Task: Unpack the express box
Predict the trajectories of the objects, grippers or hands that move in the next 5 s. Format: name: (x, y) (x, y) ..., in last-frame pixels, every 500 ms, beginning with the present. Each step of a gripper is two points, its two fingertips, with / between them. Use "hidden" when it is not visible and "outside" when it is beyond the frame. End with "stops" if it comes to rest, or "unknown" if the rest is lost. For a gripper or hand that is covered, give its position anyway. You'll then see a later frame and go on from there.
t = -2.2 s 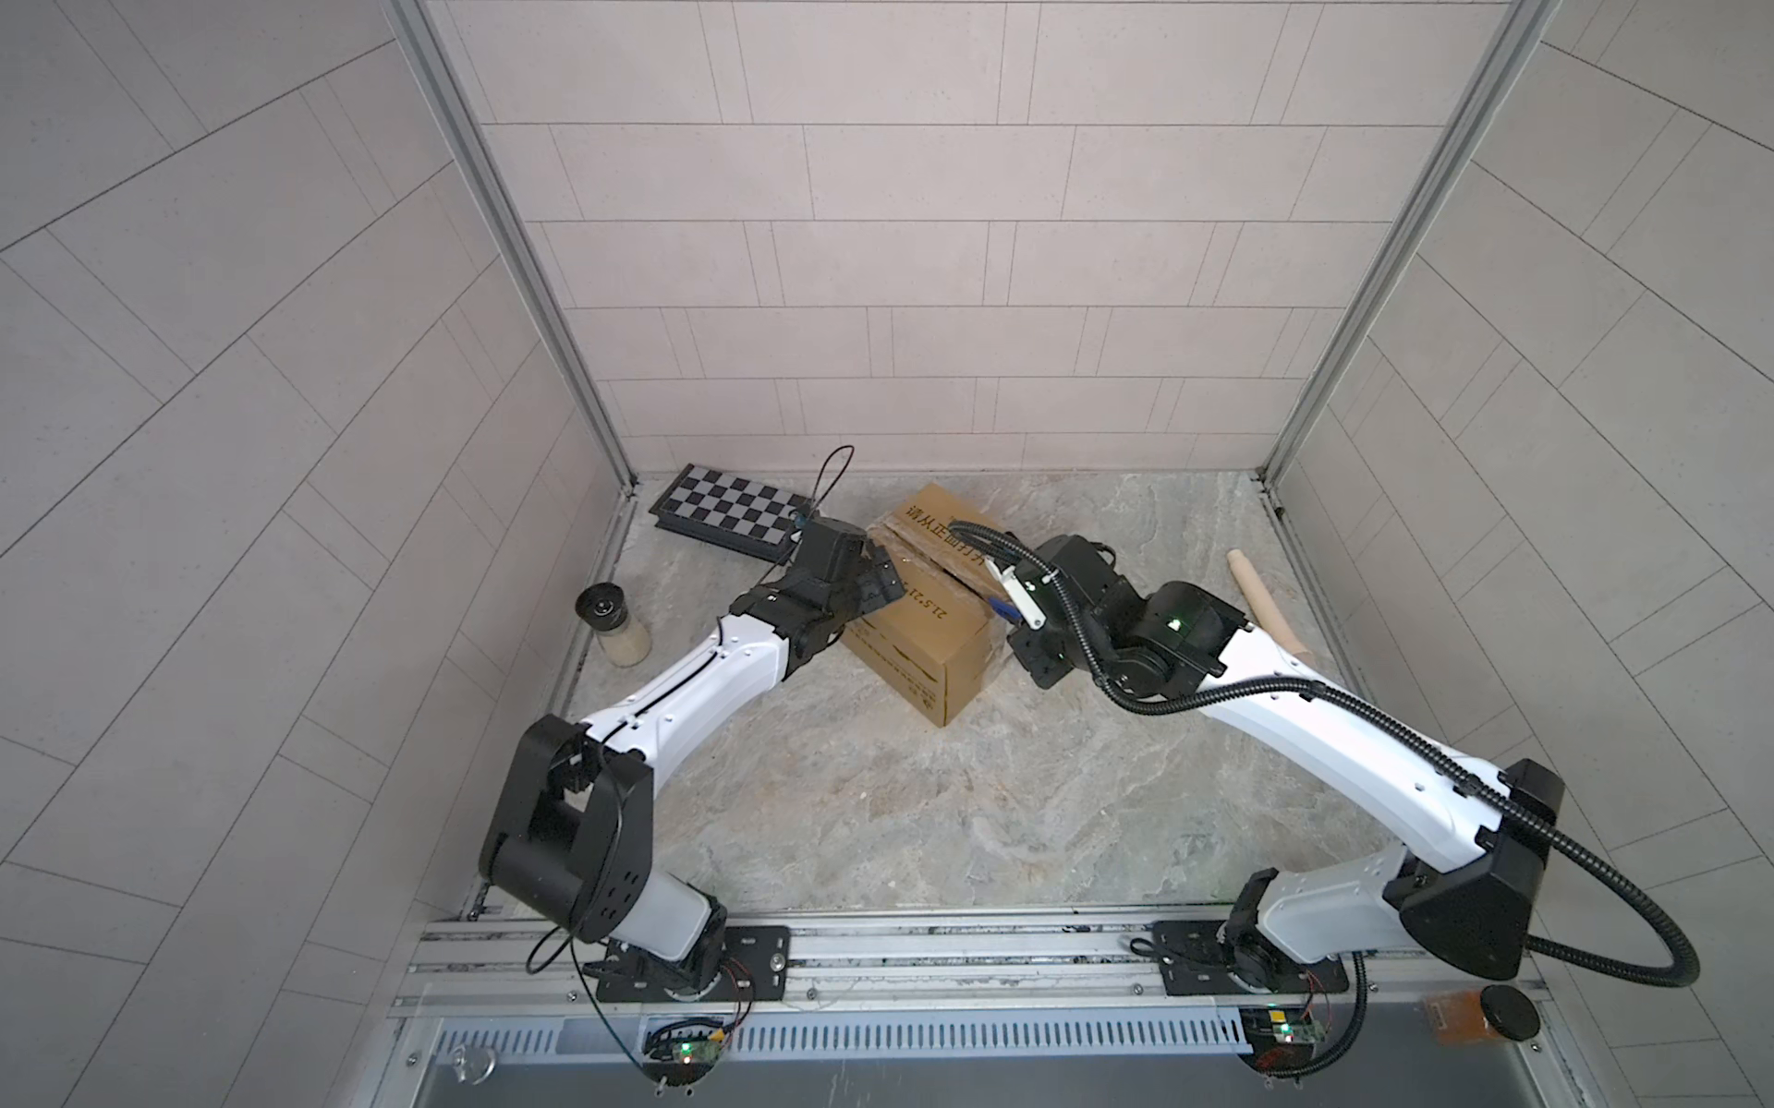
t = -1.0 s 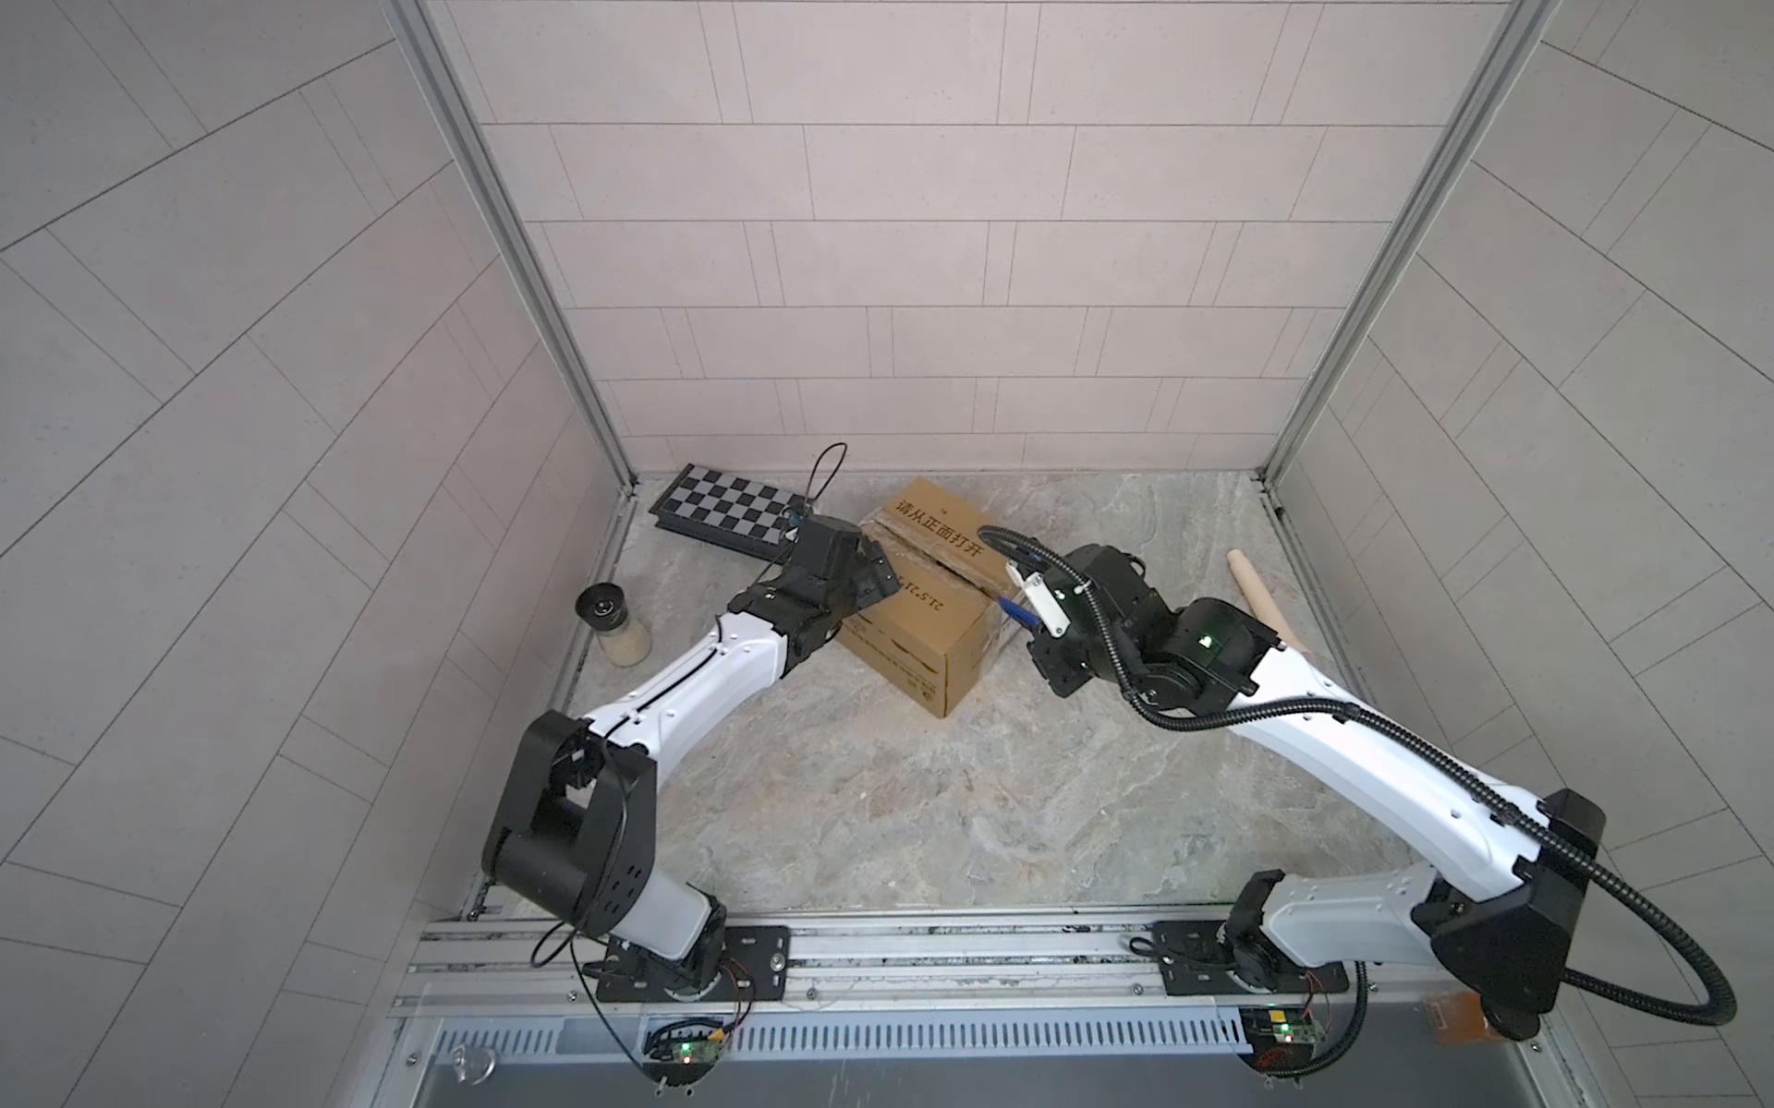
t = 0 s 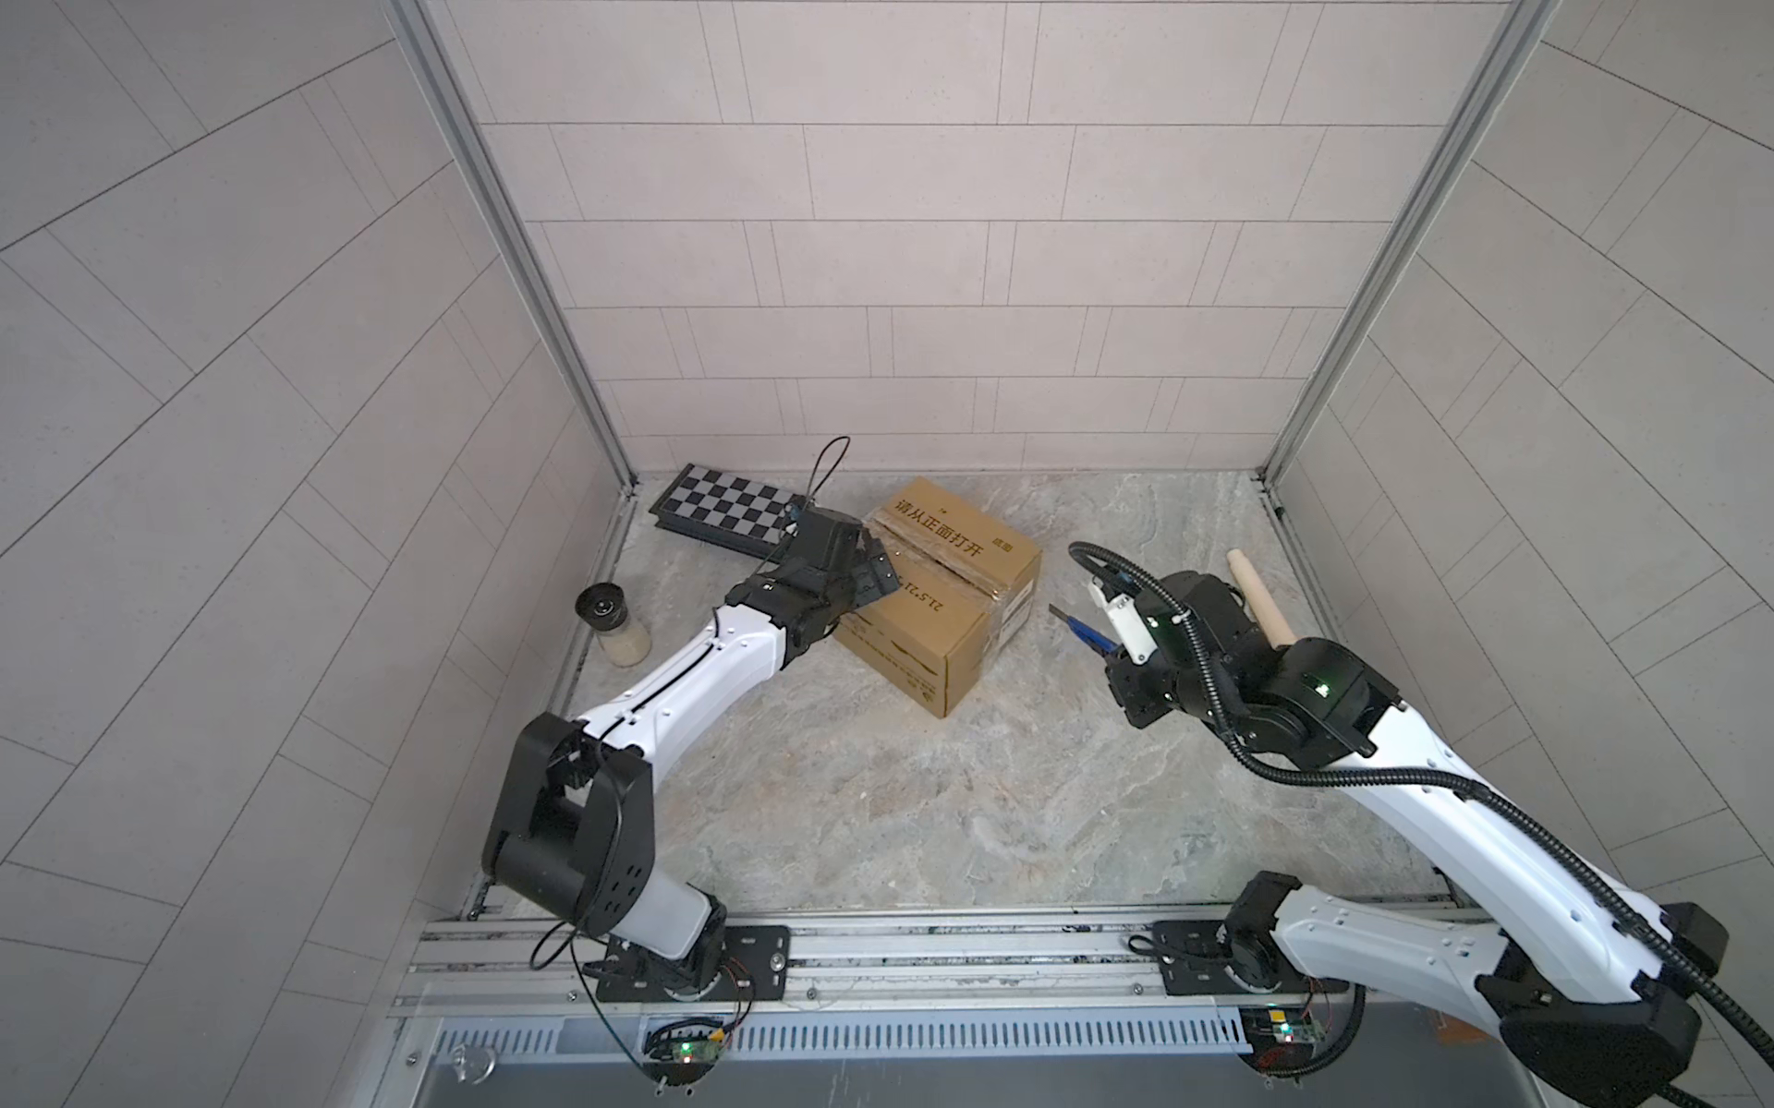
brown cardboard express box: (934, 593) (931, 593) (931, 593) (940, 590) (948, 596) (948, 596) (948, 596) (957, 600) (970, 625) stops
blue utility knife: (1092, 637) (1084, 629) (1078, 618) (1064, 601) (1042, 557) (1074, 608) (1105, 660) (1103, 644) (1078, 611) (1062, 594) (1048, 582)
left gripper: (887, 560)/(898, 584) (843, 532)/(854, 565) (862, 518)/(870, 551) (884, 557)/(887, 590) (912, 609)/(904, 651) (897, 553)/(895, 591) (882, 496)/(886, 530) (896, 514)/(895, 551) (925, 585)/(916, 628) stops
right gripper: (1106, 659)/(1117, 645) (1092, 648)/(1103, 637) (1087, 637)/(1098, 626) (1070, 618)/(1081, 607) (1045, 571)/(1056, 560) (1083, 626)/(1094, 612) (1121, 681)/(1132, 665) (1117, 666)/(1128, 649) (1085, 626)/(1097, 612) (1069, 610)/(1080, 596) (1057, 600)/(1068, 586)

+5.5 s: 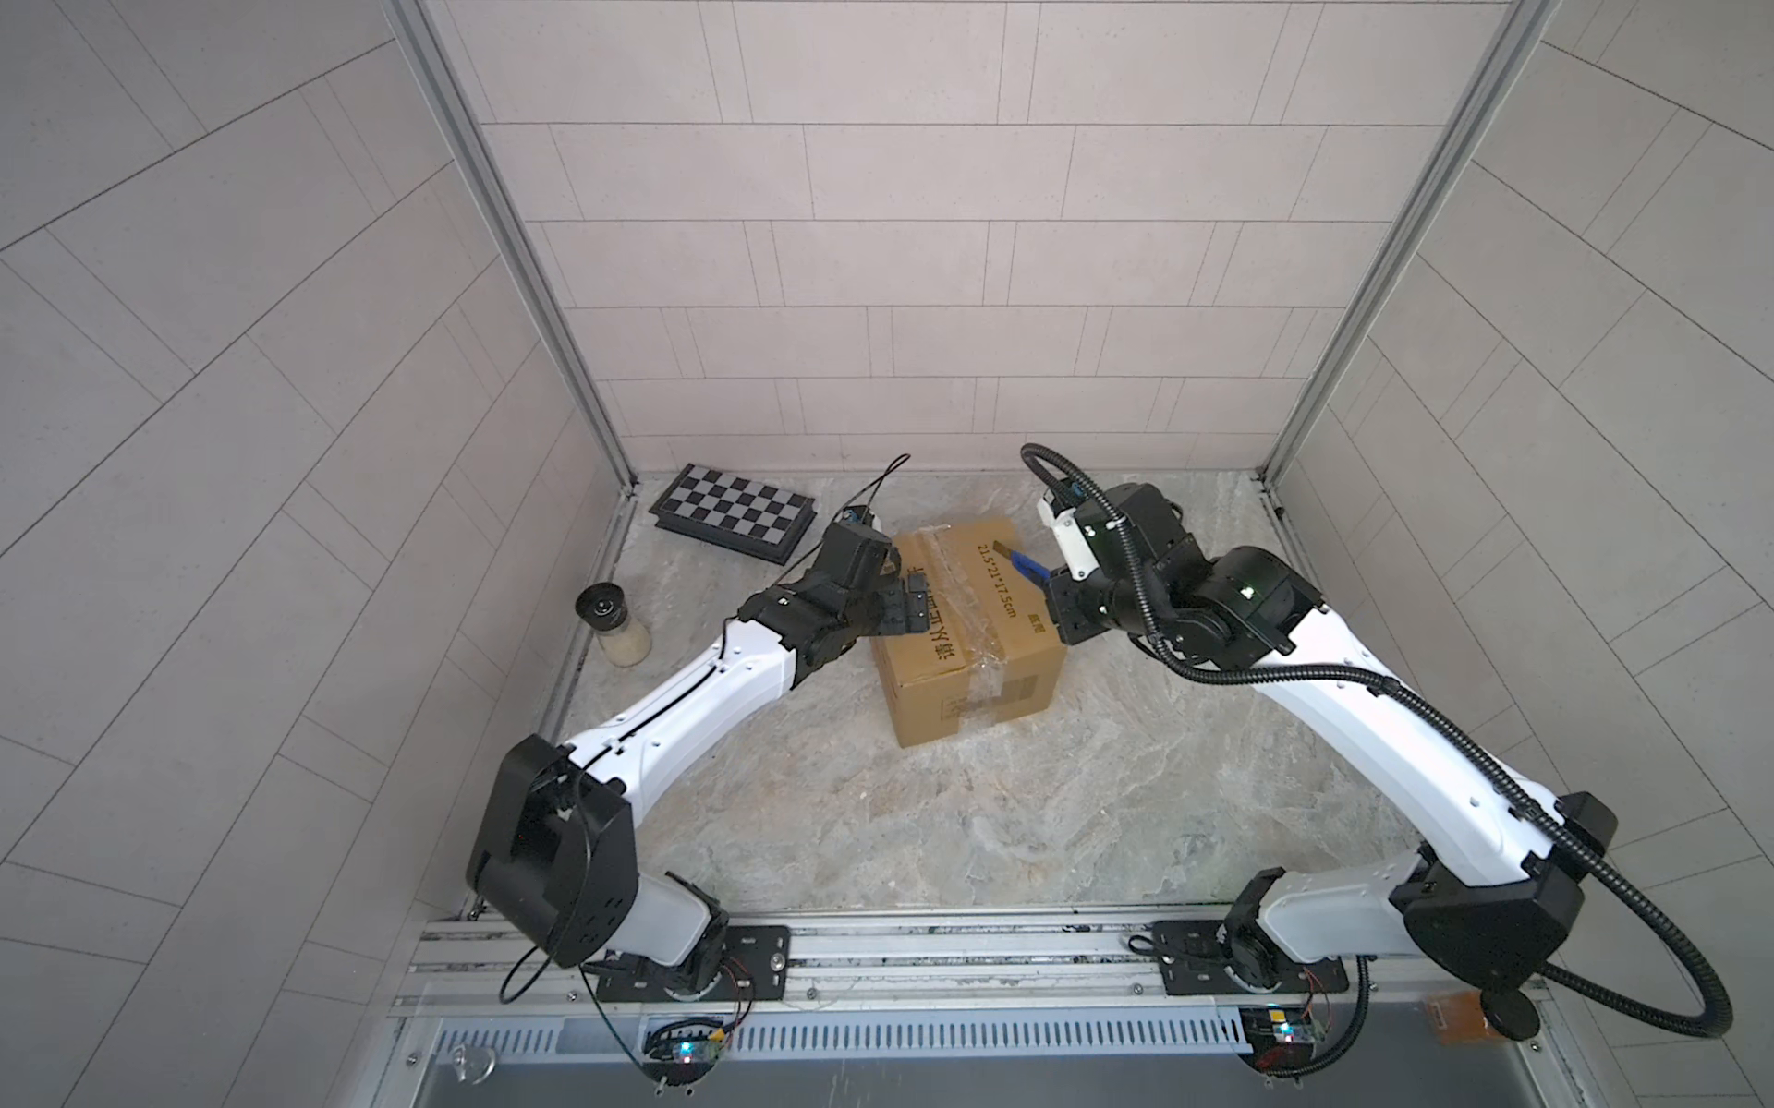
blue utility knife: (1034, 571) (990, 596) (987, 598) (984, 598) (985, 599) (991, 604) (991, 607) (987, 609) (980, 607) (970, 602) (965, 601)
right gripper: (1045, 590)/(1056, 576) (990, 609)/(1003, 596) (987, 612)/(1001, 598) (984, 615)/(998, 601) (986, 616)/(999, 602) (993, 620)/(1007, 607) (994, 623)/(1008, 609) (990, 625)/(1004, 612) (981, 624)/(995, 612) (972, 619)/(986, 606) (962, 612)/(976, 601)

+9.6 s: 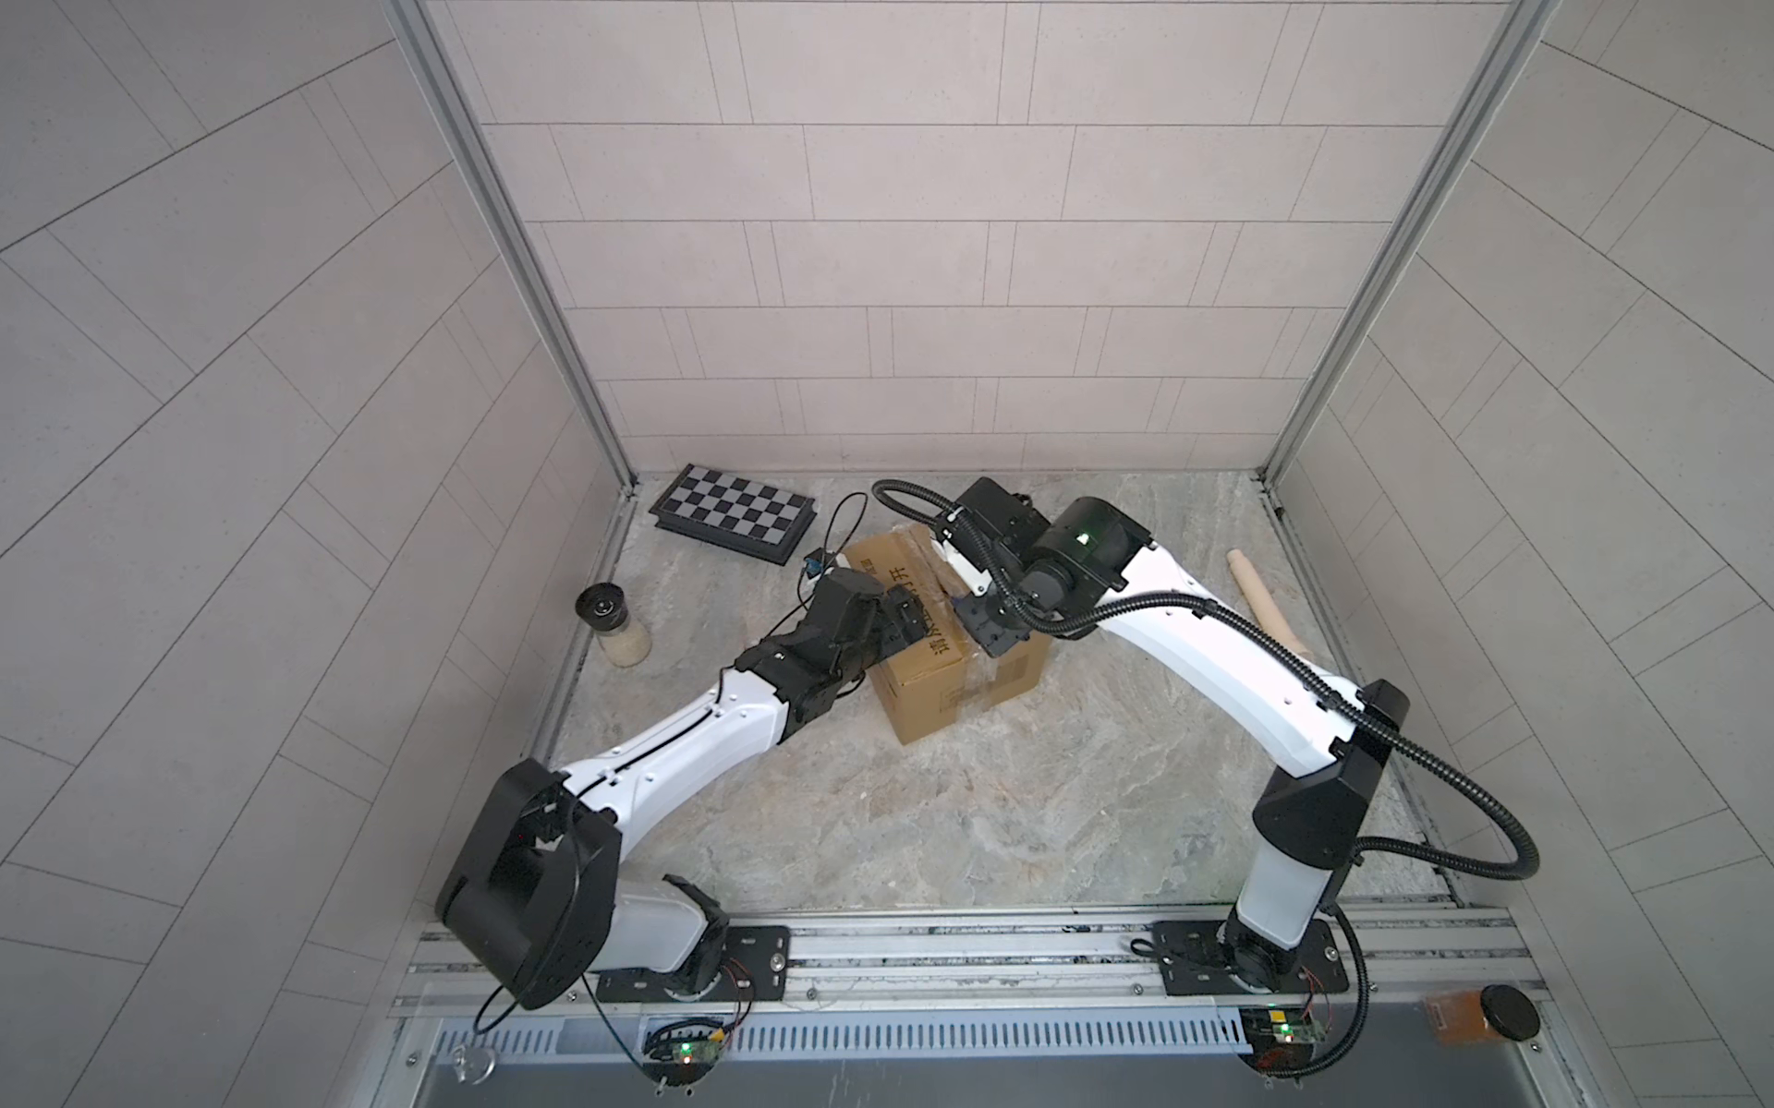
brown cardboard express box: (948, 623) (957, 626) (948, 626) (920, 618) stops

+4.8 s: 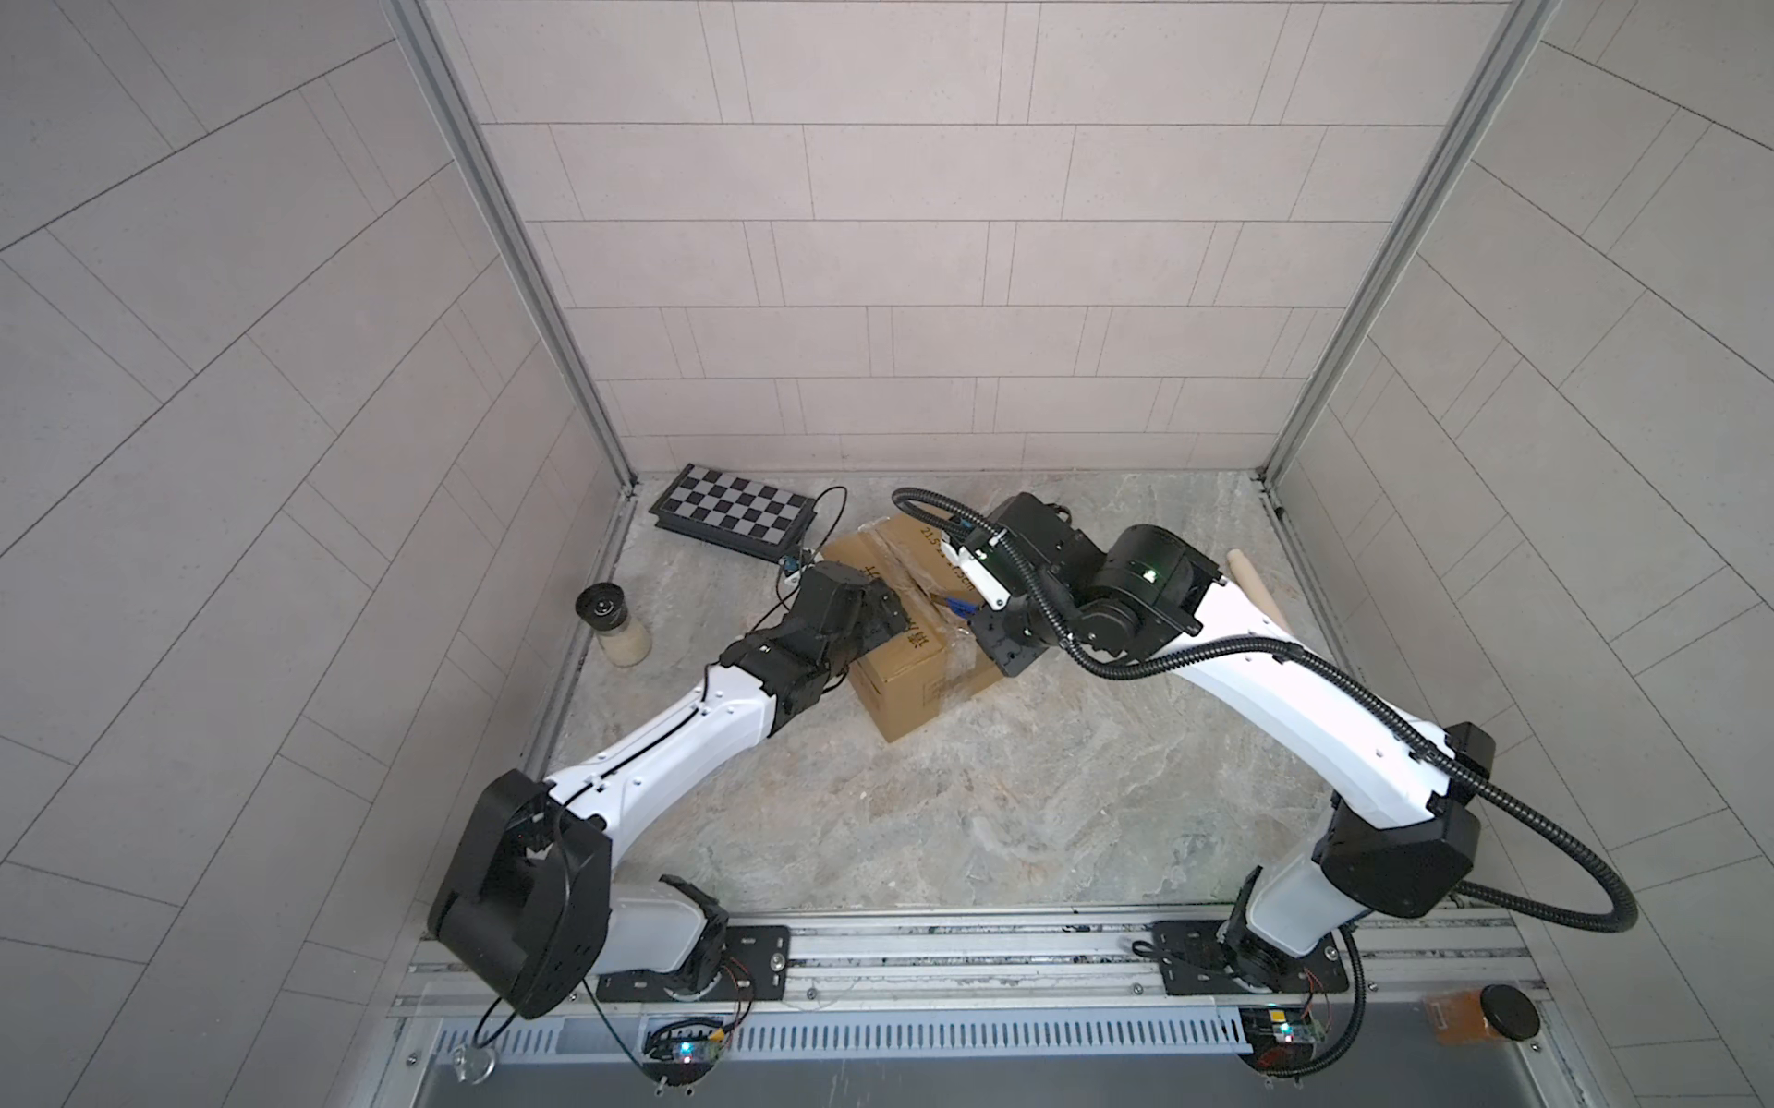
blue utility knife: (970, 612) (967, 620) (965, 619) (963, 618) (959, 618) (955, 618) (951, 615) (945, 612) (930, 614) stops
left gripper: (895, 593)/(909, 626) (895, 593)/(909, 626) (895, 593)/(909, 626) (895, 593)/(909, 626) (895, 593)/(909, 626) (895, 593)/(909, 626) (893, 594)/(905, 630) (870, 598)/(879, 640) (861, 589)/(871, 630) stops
right gripper: (973, 623)/(984, 609) (965, 629)/(976, 615) (962, 629)/(974, 615) (960, 629)/(971, 615) (956, 629)/(967, 615) (952, 629)/(963, 615) (946, 625)/(958, 612) (937, 618)/(951, 607) (926, 621)/(937, 609) stops

